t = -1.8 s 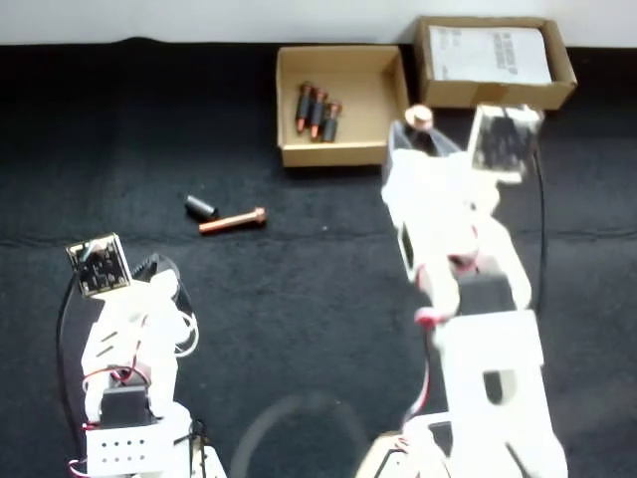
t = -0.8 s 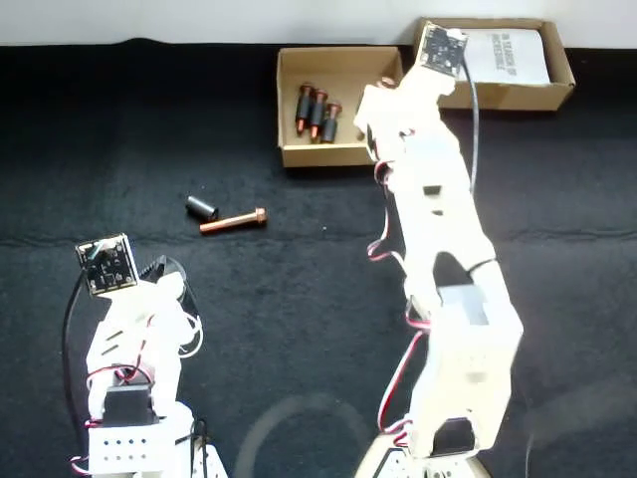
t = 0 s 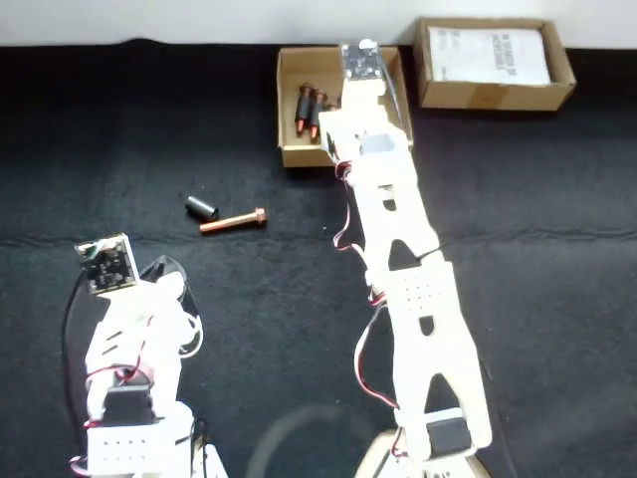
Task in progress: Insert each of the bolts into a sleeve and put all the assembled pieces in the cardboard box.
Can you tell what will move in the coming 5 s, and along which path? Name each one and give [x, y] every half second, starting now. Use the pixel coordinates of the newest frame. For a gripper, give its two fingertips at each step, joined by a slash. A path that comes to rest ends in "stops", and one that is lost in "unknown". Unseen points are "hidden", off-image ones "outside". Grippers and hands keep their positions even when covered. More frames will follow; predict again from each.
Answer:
black sleeve: [201, 208] [201, 208] [201, 208] [201, 208] hidden hidden hidden hidden hidden hidden [451, 306]
left gripper: [160, 258]/[166, 257] [159, 258]/[165, 257] [71, 289]/[78, 287] [29, 327]/[35, 323] [24, 332]/[30, 328] [26, 330]/[32, 326] [28, 328]/[34, 324] [32, 326]/[38, 322] [45, 326]/[51, 322] [57, 326]/[63, 322] [73, 329]/[79, 325]
right gripper: [338, 127]/[356, 125] [321, 139]/[345, 134] [265, 188]/[288, 177] [221, 210]/[241, 191] [197, 217]/[214, 197] [209, 198]/[226, 180] [221, 178]/[237, 163] [243, 171]/[260, 159] [312, 216]/[333, 206] [380, 260]/[406, 253] [432, 287]/[462, 282]

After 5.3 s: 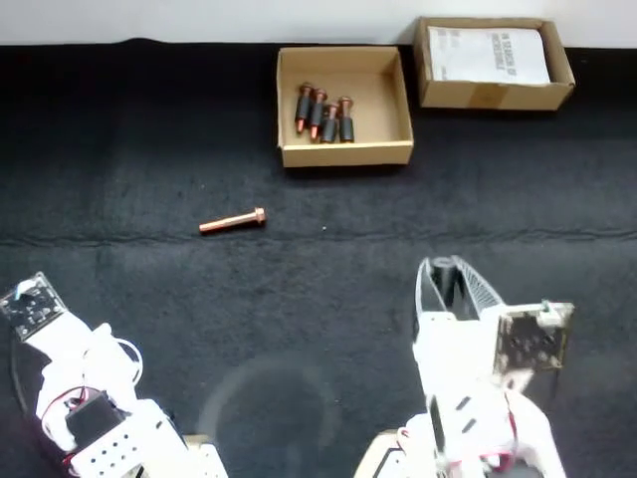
black sleeve: [444, 280] [439, 244] [446, 221] [446, 221] [437, 245] [416, 293] [406, 321] hidden hidden hidden hidden
left gripper: [94, 341]/[99, 337] [105, 335]/[111, 332] [135, 298]/[141, 296] [163, 283]/[169, 282] [179, 298]/[185, 298] [177, 306]/[184, 306] [176, 315]/[183, 315] [175, 315]/[188, 314] [168, 318]/[205, 314] stops
right gripper: [427, 260]/[456, 257] [425, 224]/[449, 222] [434, 200]/[459, 200] [434, 200]/[459, 200] [423, 225]/[447, 224] [401, 280]/[426, 278] [396, 315]/[418, 313] [401, 312]/[422, 310] [392, 311]/[412, 308] stops

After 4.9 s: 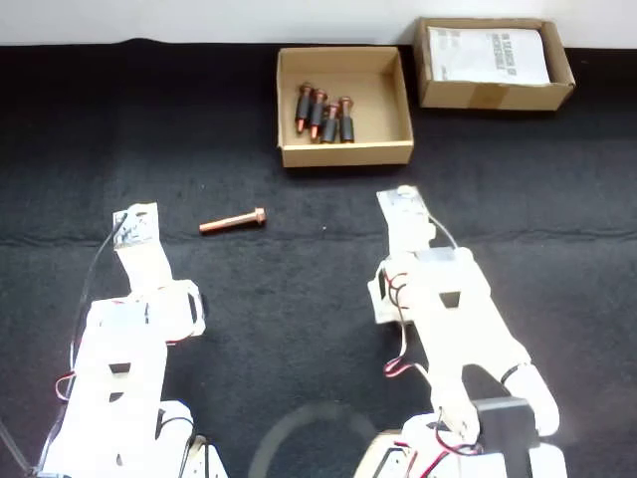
black sleeve: hidden hidden hidden [435, 276] [458, 296] [469, 326] [467, 337] [467, 337] [467, 337] [476, 302] [460, 255]
copper bolt: [234, 221] [234, 221] [234, 221] [234, 221] [234, 221] [234, 221] [234, 221] [234, 221] [236, 220] [230, 183] [229, 141]
left gripper: [168, 318]/[205, 314] [164, 318]/[201, 314] [162, 319]/[199, 314] [166, 318]/[204, 317] [165, 287]/[203, 295] [183, 244]/[208, 272] [208, 222]/[220, 257] [227, 212]/[232, 240] [236, 213]/[238, 228] [230, 173]/[238, 183] [225, 129]/[237, 133]
right gripper: [389, 313]/[409, 310] [389, 310]/[409, 307] [393, 304]/[414, 301] [414, 285]/[437, 283] [441, 293]/[468, 296] [451, 318]/[480, 324] [449, 328]/[479, 334] [449, 328]/[479, 334] [449, 328]/[479, 334] [459, 293]/[489, 299] [444, 244]/[473, 248]

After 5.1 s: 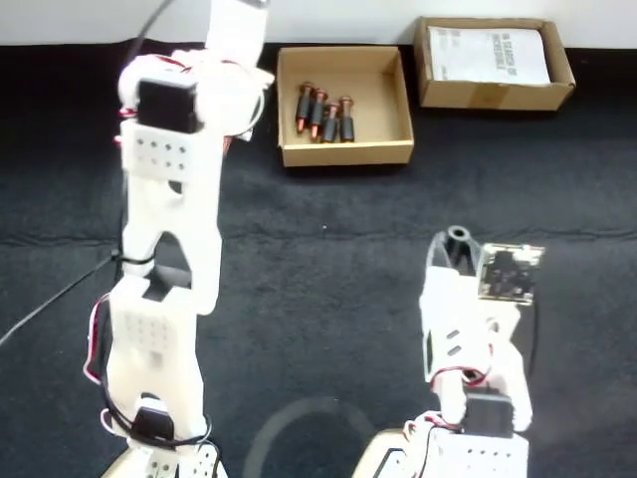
black sleeve: [456, 245] [431, 228] [407, 211] [397, 204] [395, 210] hidden hidden hidden hidden hidden [394, 228]
copper bolt: [229, 133] [211, 172] [193, 211] [233, 196] [317, 161] [367, 151] [392, 153] [396, 162] [389, 170] [404, 226] [401, 238]
left gripper: [224, 121]/[237, 123] [205, 156]/[219, 158] [186, 192]/[201, 193] [226, 184]/[242, 189] [309, 148]/[328, 158] [359, 133]/[380, 147] [386, 133]/[407, 148] [392, 143]/[413, 157] [385, 152]/[406, 166] [400, 212]/[421, 229] [392, 213]/[430, 242]
right gripper: [440, 234]/[468, 237] [416, 217]/[443, 219] [392, 200]/[419, 201] [382, 193]/[409, 193] [380, 199]/[407, 199] [378, 203]/[405, 203] [378, 203]/[405, 203] [379, 204]/[406, 204] [380, 204]/[403, 204] [383, 206]/[400, 206] [381, 205]/[394, 204]

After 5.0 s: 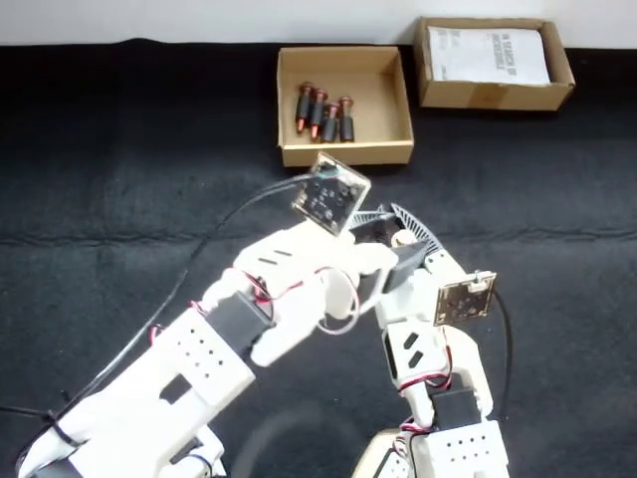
black sleeve: [394, 228] [396, 231] [399, 232] [405, 217] [404, 163] hidden hidden hidden hidden hidden hidden
copper bolt: [401, 238] [402, 239] [404, 238] [410, 220] [406, 150] [391, 99] hidden hidden hidden hidden hidden
left gripper: [392, 213]/[430, 242] [287, 195]/[335, 213] [194, 196]/[242, 202] [154, 253]/[166, 254] [133, 258]/[140, 258] [136, 270]/[143, 270] [131, 272]/[138, 271] [125, 273]/[132, 272] stops
right gripper: [381, 205]/[394, 204] [383, 207]/[396, 206] [386, 210]/[399, 209] [389, 199]/[403, 199] [384, 138]/[399, 138] [369, 93]/[385, 93] [368, 102]/[383, 101] [366, 110]/[381, 109] [365, 120]/[382, 118] [366, 121]/[392, 118] [383, 105]/[413, 104]

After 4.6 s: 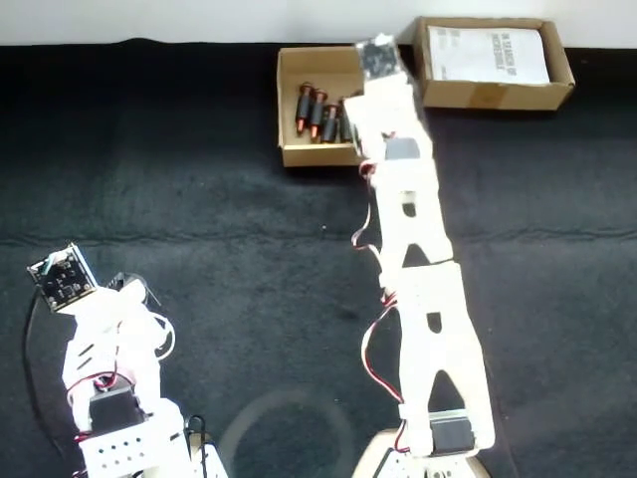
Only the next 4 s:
left gripper: [120, 274]/[127, 273] [120, 274]/[127, 273] [121, 274]/[128, 273] [121, 274]/[128, 273] [125, 273]/[132, 272] [134, 282]/[141, 281] [152, 320]/[158, 318] [157, 333]/[163, 331] [159, 339]/[165, 337]
right gripper: [367, 118]/[396, 115] [386, 102]/[417, 101] [426, 73]/[451, 73] [480, 35]/[492, 35] [495, 150]/[503, 149] [453, 260]/[460, 260] [423, 318]/[430, 318] [426, 335]/[433, 335] [437, 344]/[444, 345]

